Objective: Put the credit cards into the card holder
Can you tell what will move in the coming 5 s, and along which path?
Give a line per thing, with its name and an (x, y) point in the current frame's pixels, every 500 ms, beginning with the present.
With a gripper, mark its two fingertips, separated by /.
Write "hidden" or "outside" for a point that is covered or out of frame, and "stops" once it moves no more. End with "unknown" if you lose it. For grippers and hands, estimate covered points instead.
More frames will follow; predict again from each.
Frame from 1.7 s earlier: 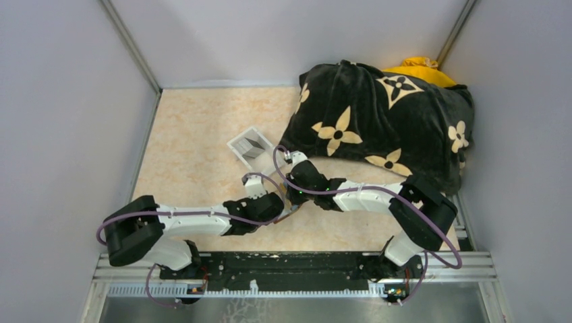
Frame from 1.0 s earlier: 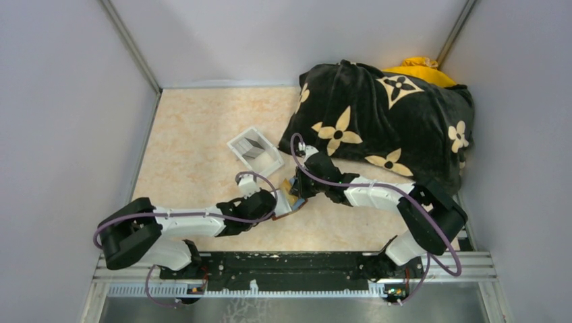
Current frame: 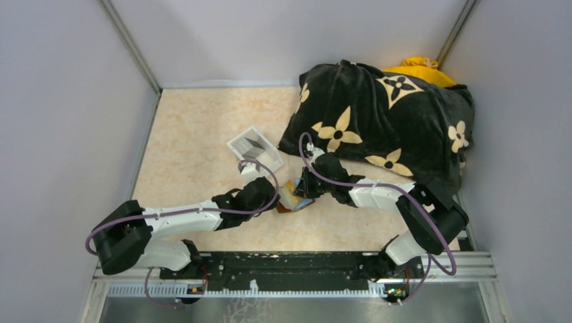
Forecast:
brown card holder: (294, 196) (289, 199) (284, 201) (282, 202) (280, 202) (279, 202) (277, 202) stops
gold credit card: (293, 192) (290, 194) (287, 196) (284, 198) (282, 199) (280, 201) stops
robot's left gripper: (277, 195)/(278, 195) (276, 202)/(277, 202) (274, 206)/(275, 206) (273, 207)/(275, 206) (267, 209)/(271, 208) (276, 205)/(279, 204) (269, 211)/(272, 209) (269, 209)/(272, 207) stops
robot's right gripper: (294, 192)/(294, 192) (294, 189)/(294, 189) (290, 197)/(290, 197) (285, 202)/(285, 202) (281, 202)/(281, 202) stops

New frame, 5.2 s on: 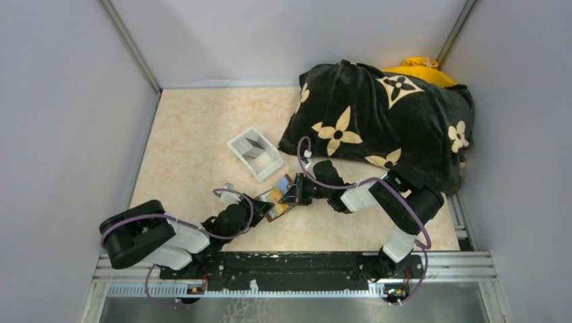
robot's right gripper: (279, 201)/(279, 201) (279, 202)/(279, 202) (278, 201)/(278, 201) (278, 202)/(278, 202) (280, 202)/(281, 203) (285, 196)/(288, 196) (291, 187)/(294, 187) (295, 184)/(298, 183) (293, 183)/(297, 182) stops

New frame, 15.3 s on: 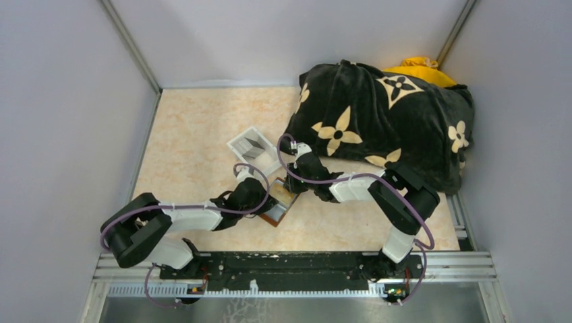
robot's left gripper: (276, 200)/(276, 200) (276, 198)/(277, 198) (267, 196)/(267, 196) (261, 195)/(263, 194) (255, 193)/(258, 191) (250, 186)/(253, 184) (234, 173)/(243, 166) (221, 170)/(233, 160) stops
robot's right gripper: (284, 186)/(288, 185) (285, 185)/(288, 184) (281, 188)/(285, 187) (285, 193)/(288, 192) (289, 174)/(293, 173) (273, 148)/(283, 144) (251, 143)/(258, 138) (245, 147)/(255, 139) (247, 143)/(258, 137) (243, 146)/(253, 141) (244, 144)/(250, 142)

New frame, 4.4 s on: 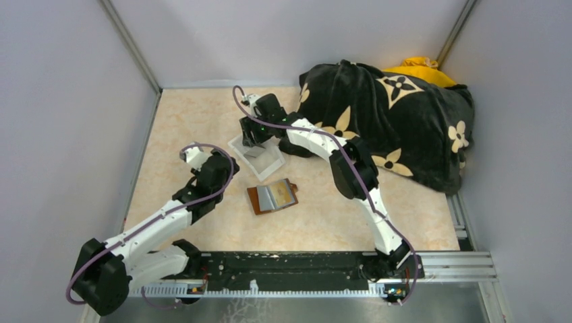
robot's left gripper: (220, 168)/(232, 158) (220, 168)/(232, 157) (221, 167)/(233, 157) (221, 167)/(233, 156) (221, 167)/(233, 156) (222, 167)/(234, 156) (224, 167)/(236, 157) (227, 170)/(232, 165) (233, 175)/(238, 170) (235, 172)/(239, 167) (234, 170)/(238, 165)

